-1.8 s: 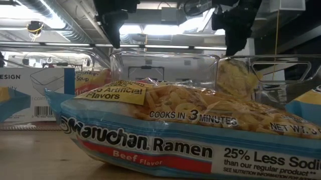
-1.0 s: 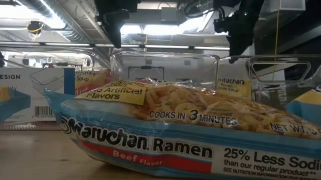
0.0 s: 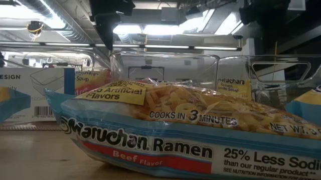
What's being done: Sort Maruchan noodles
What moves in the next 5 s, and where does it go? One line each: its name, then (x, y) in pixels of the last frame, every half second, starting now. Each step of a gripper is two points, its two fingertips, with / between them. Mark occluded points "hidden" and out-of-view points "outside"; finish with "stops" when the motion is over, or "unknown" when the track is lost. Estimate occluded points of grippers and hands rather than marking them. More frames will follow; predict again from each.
blue beef ramen packet: hidden hidden hidden hidden hidden hidden hidden hidden (263, 36) (207, 42) (191, 56)
robot's left gripper: (111, 50)/(112, 50) (112, 50)/(113, 50) (111, 49)/(112, 50) (111, 50)/(112, 50) (111, 49)/(112, 50) (111, 50)/(112, 50) (112, 49)/(113, 50) (112, 49)/(113, 50) (102, 49)/(103, 51) (79, 23)/(80, 23) outside
robot's right gripper: (267, 47)/(268, 49) (268, 33)/(268, 37) (276, 24)/(275, 29) outside outside outside outside outside (252, 4)/(252, 4) (188, 20)/(188, 20) (165, 48)/(165, 49)

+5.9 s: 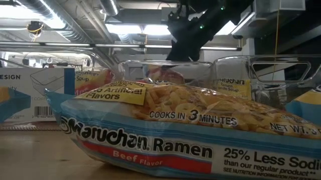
blue beef ramen packet: (165, 79) (163, 91) stops
robot's left gripper: outside outside outside (81, 6)/(78, 2) (81, 14)/(78, 11) stops
robot's right gripper: (163, 68)/(163, 68) (162, 69)/(164, 70) outside/(174, 10) outside outside outside outside outside outside outside outside

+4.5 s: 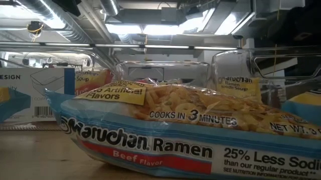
yellow ramen packet: (238, 95) (239, 95) (239, 95) (239, 95) (234, 96) (233, 97) stops
blue beef ramen packet: (307, 109) (309, 109) (311, 109) (311, 109) (311, 109) (311, 109) (311, 109) (311, 109) (310, 108) (307, 101) (303, 55)
robot's right gripper: outside outside outside outside/(320, 49) (288, 74)/(288, 74) outside outside/(310, 30) outside/(301, 71) outside/(313, 103) outside outside

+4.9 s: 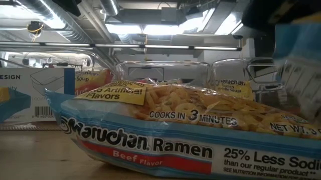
blue beef ramen packet: (304, 65) (297, 15) (173, 9) (158, 61) (159, 75) (160, 89) stops
robot's left gripper: (80, 14)/(77, 10) (81, 14)/(77, 10) (81, 14)/(77, 10) (81, 14)/(77, 10) (81, 14)/(77, 10) (81, 14)/(77, 10) (79, 15)/(76, 12) (79, 15)/(76, 12) (82, 7)/(79, 1) outside outside
robot's right gripper: outside outside outside (144, 45)/(144, 45) (151, 66)/(152, 66) (143, 52)/(147, 56) outside (171, 31)/(174, 48) outside outside outside

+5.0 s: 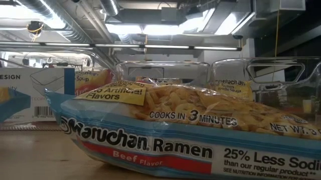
blue beef ramen packet: (9, 103) (9, 103) (9, 103) (9, 105) (10, 108) (10, 111) (12, 107) (14, 105) (16, 84) (18, 85) (18, 111)

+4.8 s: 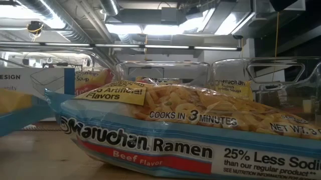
blue beef ramen packet: (18, 111) (18, 111) (20, 109) (22, 86) (32, 51) (88, 6) (142, 30) (159, 63) (167, 78) (167, 80) (163, 85)
robot's left gripper: outside outside outside outside outside outside (134, 17)/(134, 17) (151, 52)/(151, 52) (149, 69)/(149, 68) (152, 45)/(154, 39) (132, 4)/outside

